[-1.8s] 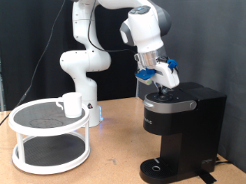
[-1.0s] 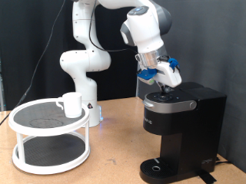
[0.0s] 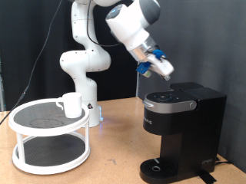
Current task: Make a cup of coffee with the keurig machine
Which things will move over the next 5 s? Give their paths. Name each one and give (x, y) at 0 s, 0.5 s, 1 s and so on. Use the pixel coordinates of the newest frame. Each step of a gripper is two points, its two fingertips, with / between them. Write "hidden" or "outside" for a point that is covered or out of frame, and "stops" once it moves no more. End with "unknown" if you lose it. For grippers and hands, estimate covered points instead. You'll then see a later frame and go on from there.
gripper: (167, 78)/(167, 78) (147, 81)/(147, 81) (143, 82)/(143, 82) (129, 83)/(129, 83) (123, 82)/(123, 82) (108, 73)/(108, 73) (95, 68)/(95, 68) (83, 69)/(83, 69) (68, 68)/(68, 68) (64, 67)/(64, 67) (61, 74)/(61, 74)

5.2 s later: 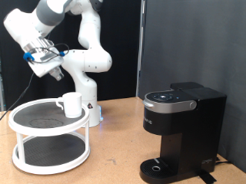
white mug: (71, 105) (71, 105) (71, 105) (71, 105) (71, 105) (71, 105) (72, 103) (74, 98) (78, 86) (82, 84) (92, 88)
gripper: (61, 79)/(61, 79) (61, 90)/(60, 91) (61, 91)/(55, 95) (61, 94)/(55, 100) (62, 97)/(57, 103) (61, 99)/(58, 102) (60, 101)/(60, 101) (62, 97)/(62, 97) (66, 85)/(66, 85) (68, 83)/(68, 83) (79, 85)/(79, 85)

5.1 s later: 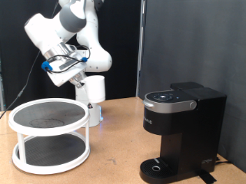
white mug: (94, 89) (104, 94) (111, 99) (110, 116) (112, 129) (117, 136) (128, 140) (135, 141) (140, 144) (145, 146) (148, 150)
gripper: (81, 86)/(81, 86) (95, 93)/(95, 93) (98, 96)/(98, 96) (98, 110)/(98, 110) (97, 124)/(97, 124) (101, 131)/(101, 131) (115, 134)/(115, 134) (122, 136)/(122, 136) (130, 135)/(130, 135) (133, 139)/(133, 139) (135, 144)/(135, 144)

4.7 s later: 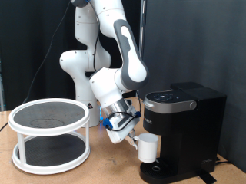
white mug: (147, 148) (149, 151) (150, 156) (150, 158) stops
gripper: (134, 141)/(134, 141) (136, 146)/(136, 146) (137, 148)/(137, 149) (139, 144)/(135, 151) (132, 132)/(128, 143) (131, 126)/(129, 137) (138, 110)/(138, 120) (139, 98)/(141, 108) (142, 88)/(148, 93) (145, 71)/(151, 73) (141, 58)/(147, 61)

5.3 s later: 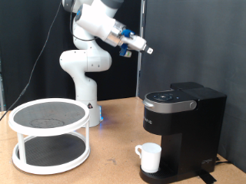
gripper: (145, 52)/(150, 52) (142, 49)/(150, 47) (142, 50)/(152, 48) (146, 48)/(157, 46) (151, 46)/(164, 46) (155, 47)/(170, 46) (156, 48)/(171, 48) (155, 55)/(170, 56) (154, 59)/(169, 61) (152, 61)/(167, 64) (149, 65)/(164, 69)

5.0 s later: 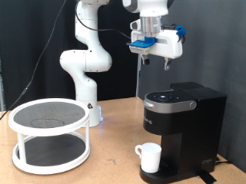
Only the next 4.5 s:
gripper: (149, 65)/(164, 69) (144, 71)/(158, 76) (141, 79)/(155, 86) (141, 84)/(154, 90) (140, 86)/(154, 92) (140, 86)/(154, 93) (141, 84)/(154, 93) (146, 84)/(161, 90) (147, 74)/(161, 76) (146, 72)/(159, 74)

